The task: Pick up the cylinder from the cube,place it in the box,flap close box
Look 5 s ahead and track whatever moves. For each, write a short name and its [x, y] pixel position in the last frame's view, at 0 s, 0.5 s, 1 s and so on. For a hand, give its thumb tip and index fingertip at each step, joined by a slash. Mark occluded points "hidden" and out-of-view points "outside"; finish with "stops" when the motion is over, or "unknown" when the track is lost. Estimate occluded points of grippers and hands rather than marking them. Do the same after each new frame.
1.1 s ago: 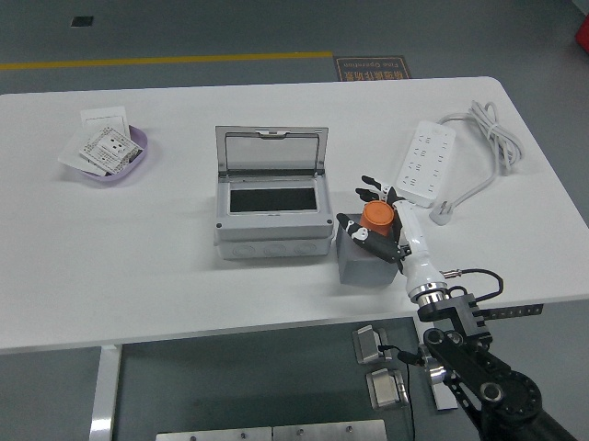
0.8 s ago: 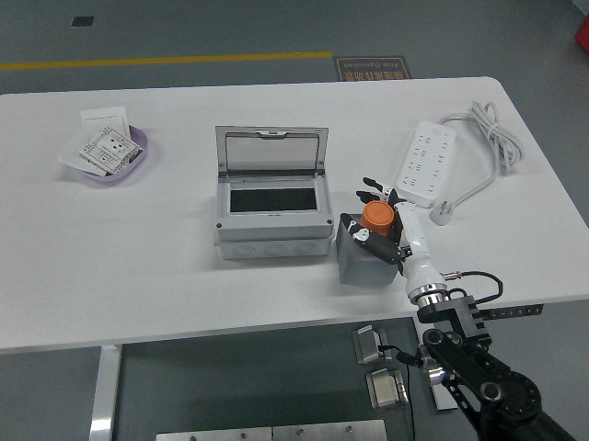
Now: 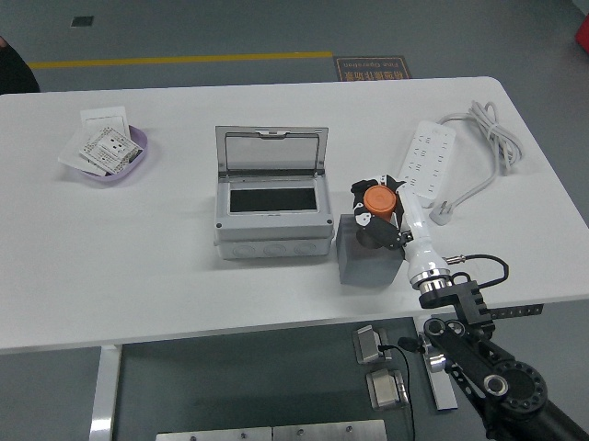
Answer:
orange cylinder: [378, 206] [348, 192] [288, 188] [292, 182] [295, 187] [292, 186] [278, 191] [265, 200] [259, 208] stops
black and white robot hand: [359, 209]/[354, 188] [325, 198]/[318, 178] [267, 199]/[258, 184] [271, 194]/[261, 182] [276, 200]/[267, 187] [271, 199]/[262, 188] [254, 199]/[254, 172] [239, 189]/[249, 154] [232, 162]/[246, 125] [242, 110]/[256, 69] [263, 113]/[283, 75]
human hand on the left: outside [63, 74]/[64, 88] [126, 86]/[120, 95] [105, 62]/[102, 72] [166, 78]/[161, 85] [160, 85]/[152, 93] stops
human hand on the right: outside outside [216, 27]/[224, 28] [266, 96]/[271, 107] [265, 131]/[269, 161] [263, 131]/[268, 164] stops

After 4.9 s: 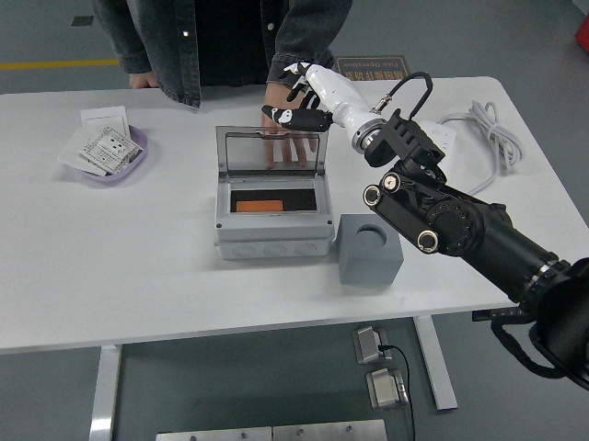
transparent hinged box lid: [271, 151] [271, 151] [271, 158] [272, 172] [273, 188] [273, 194] stops
black and white robot hand: [263, 108]/[284, 69] [263, 134]/[278, 100] [261, 158]/[271, 125] [260, 175]/[268, 141] [265, 184]/[272, 151] [299, 163]/[309, 130] [411, 160]/[413, 122] [517, 161]/[512, 118] [541, 148]/[524, 112] [532, 115]/[486, 108] [522, 114]/[490, 106]
human hand on the left: [157, 86]/[148, 94] [157, 86]/[148, 94] [157, 86]/[148, 94] [144, 81]/[136, 88] [111, 68]/[106, 74] outside outside outside outside outside outside
human hand on the right: [262, 133]/[269, 167] [262, 133]/[269, 167] [263, 133]/[269, 167] [262, 133]/[269, 167] [258, 136]/[268, 167] [179, 100]/[188, 108] outside outside outside outside outside

